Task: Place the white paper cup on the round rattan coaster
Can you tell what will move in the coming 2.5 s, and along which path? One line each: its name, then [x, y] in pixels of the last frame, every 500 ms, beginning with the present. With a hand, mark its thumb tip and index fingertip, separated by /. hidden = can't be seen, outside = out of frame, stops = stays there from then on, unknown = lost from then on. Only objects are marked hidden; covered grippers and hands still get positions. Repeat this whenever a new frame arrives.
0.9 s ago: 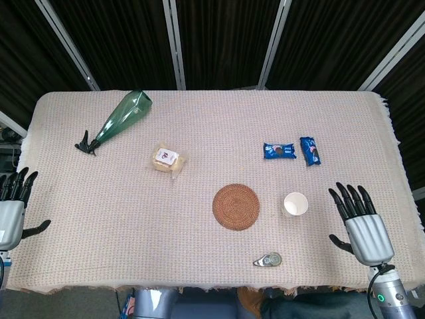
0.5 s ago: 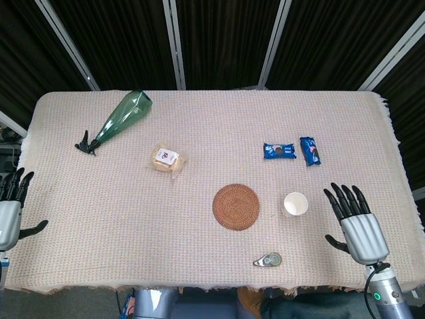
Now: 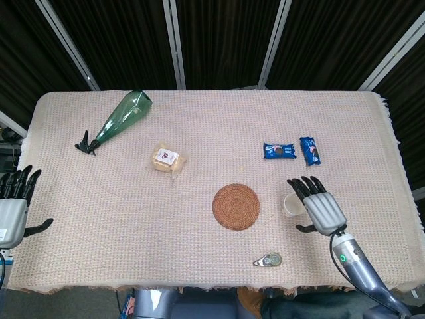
white paper cup: [295, 205] [295, 205] [291, 205] [258, 203] [235, 206] [233, 205]
right robot hand: [296, 226]/[288, 181] [290, 215]/[282, 183] [288, 213]/[281, 188] [256, 212]/[245, 188] [236, 218]/[221, 189] [242, 225]/[218, 184]

